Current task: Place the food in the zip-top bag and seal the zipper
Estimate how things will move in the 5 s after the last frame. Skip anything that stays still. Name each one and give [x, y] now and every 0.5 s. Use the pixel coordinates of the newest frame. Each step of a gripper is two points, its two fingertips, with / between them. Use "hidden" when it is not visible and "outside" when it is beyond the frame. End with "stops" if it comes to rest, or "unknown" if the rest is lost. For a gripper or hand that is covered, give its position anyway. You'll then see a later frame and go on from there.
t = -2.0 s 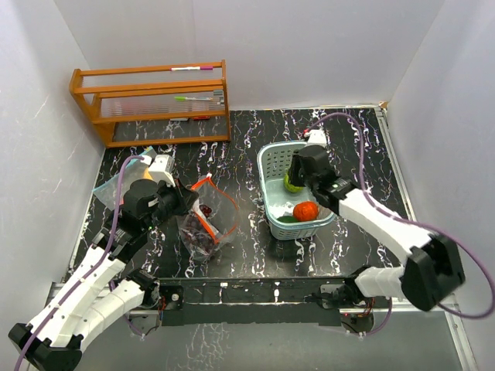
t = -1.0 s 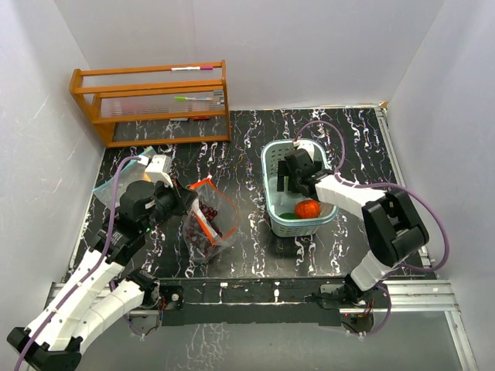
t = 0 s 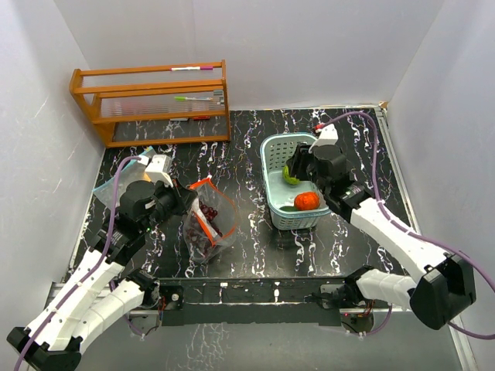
bumpy lime-green fruit: [292, 174] [292, 175] [292, 175] hidden [266, 153] [223, 194] [220, 202] [227, 226] stops
robot's right gripper: [288, 160]/[300, 160] [278, 168]/[304, 168] [282, 177]/[306, 177] [285, 175]/[303, 175] [266, 160]/[282, 155] [210, 210]/[220, 197] [217, 216]/[232, 206] [225, 194]/[251, 182] [279, 173]/[308, 171] [289, 198]/[316, 195] [293, 203]/[314, 202]

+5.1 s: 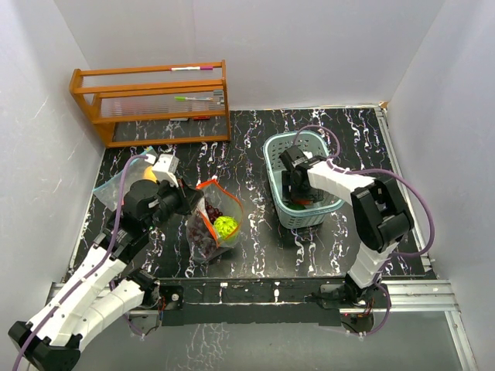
small orange pumpkin: [305, 197] [296, 169] [229, 190] [223, 205] [222, 214] stops
dark green avocado: [295, 208] [295, 209] [295, 209] hidden hidden [295, 209] [295, 209] [295, 206] [287, 202] [242, 206] [229, 206]
robot's right gripper: [291, 202]/[313, 201] [278, 171]/[300, 170] [212, 211]/[225, 196] [213, 212]/[232, 201] [214, 212]/[237, 199] [267, 172]/[296, 172] [287, 203]/[315, 203] [283, 216]/[306, 215] [280, 190]/[301, 188] [234, 205]/[243, 190] [209, 215]/[224, 204]

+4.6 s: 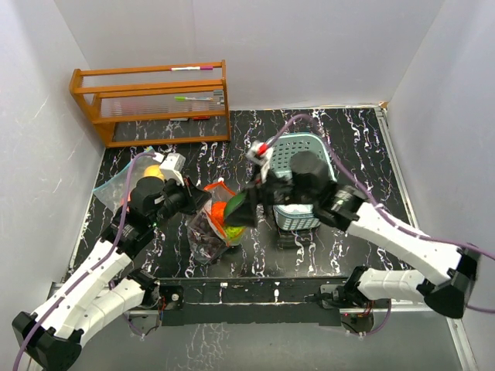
clear zip-top bag with orange zipper: [217, 222] [217, 224] [218, 226] [221, 227] [223, 228] [227, 221] [233, 211] [230, 211] [233, 213] [239, 216] [243, 218]
bumpy lime-green fruit: [233, 228] [231, 230] [230, 232] [232, 237] [233, 240] [240, 233] [250, 222] [245, 222] [247, 223] [253, 223] [257, 223]
small orange pumpkin: [223, 213] [221, 215] [220, 217] [221, 219] [222, 221] [224, 216] [227, 208] [222, 208] [223, 219] [230, 229] [233, 234]
dark green avocado: [236, 206] [228, 206] [225, 209] [234, 221] [240, 230] [239, 226] [237, 220] [236, 218] [232, 213] [239, 220] [246, 225]
bunch of dark red grapes: [205, 237] [205, 238] [206, 239] [208, 239] [209, 240] [221, 236] [239, 230] [232, 219] [233, 217] [237, 216] [239, 215]
robot's left gripper: [210, 193]/[211, 194] [210, 196]/[211, 197] [208, 196]/[209, 196] [210, 197]/[211, 197] [211, 196]/[211, 196] [211, 196]/[211, 197] [210, 194]/[211, 194] [200, 186]/[201, 186] [212, 191]/[213, 191] [224, 193]/[224, 193] [222, 200]/[229, 203]
robot's right gripper: [225, 216]/[233, 200] [208, 213]/[224, 203] [207, 208]/[230, 196] [212, 201]/[235, 189] [236, 217]/[260, 209] [246, 216]/[250, 214] [229, 188]/[231, 187] [244, 194]/[246, 194] [236, 186]/[238, 185] [226, 196]/[228, 195] [227, 197]/[228, 196]

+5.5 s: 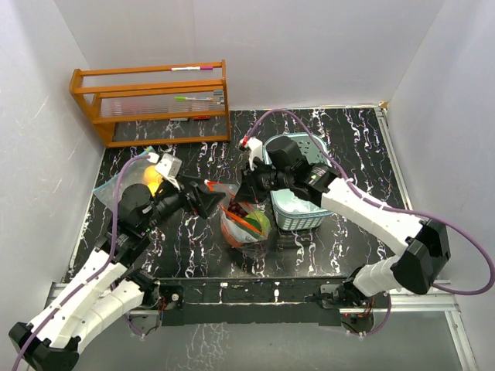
bumpy lime-green fruit: [258, 223] [258, 223] [258, 223] [258, 223] [259, 223] [260, 224] [258, 219] [255, 214] stops
dark green avocado: [251, 226] [254, 229] [255, 231] [256, 235] [258, 238] [260, 240] [264, 232] [267, 225] stops
bunch of dark red grapes: [240, 215] [241, 213] [240, 213] [240, 214] [241, 215] [242, 215] [234, 217] [225, 219] stops
robot's left gripper: [204, 179]/[225, 192] [185, 185]/[204, 188] [201, 186]/[215, 201] [210, 184]/[222, 202] [215, 172]/[226, 193] [225, 184]/[231, 200] [229, 184]/[229, 185] [215, 193]/[215, 194] [213, 197]/[213, 198] stops
robot's right gripper: [234, 199]/[235, 198] [240, 200]/[241, 199] [245, 202]/[245, 201] [249, 207]/[249, 206] [253, 210]/[254, 208] [255, 210]/[255, 209] [257, 208]/[257, 207] [255, 190]/[264, 172] [211, 191]/[214, 176] [210, 199]/[213, 185] [207, 199]/[211, 187]

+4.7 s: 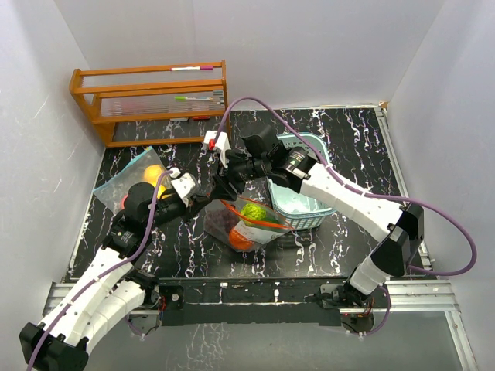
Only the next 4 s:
clear zip-top bag with orange zipper: [245, 223] [245, 223] [245, 223] [244, 223] [239, 220] [230, 209] [223, 201] [219, 197] [221, 196]
bumpy lime-green fruit: [253, 214] [253, 214] [253, 214] [251, 214] [249, 212] [241, 205] [233, 197] [227, 190] [228, 188]
small orange pumpkin: [241, 239] [241, 239] [241, 239] [241, 238] [237, 237] [227, 226] [220, 219] [216, 214] [217, 210]
dark green avocado: [268, 224] [268, 224] [268, 224] [268, 223] [265, 222] [252, 214] [244, 206] [241, 200] [242, 196]
bunch of dark red grapes: [224, 221] [224, 221] [224, 221] [223, 221] [218, 219] [215, 212] [207, 206] [200, 202] [200, 199]
robot's left gripper: [211, 198]/[212, 199] [211, 198]/[212, 199] [211, 198]/[211, 199] [212, 199]/[212, 200] [206, 189]/[206, 190] [190, 172]/[191, 172] [187, 164]/[188, 164] [171, 160]/[193, 164] [187, 145]/[214, 154]
robot's right gripper: [209, 196]/[212, 184] [207, 198]/[209, 189] [208, 197]/[209, 194] [222, 199]/[223, 196] [233, 201]/[235, 198] [247, 206]/[249, 203] [259, 211]/[261, 209] [258, 207]/[282, 192] [271, 188]/[300, 186]

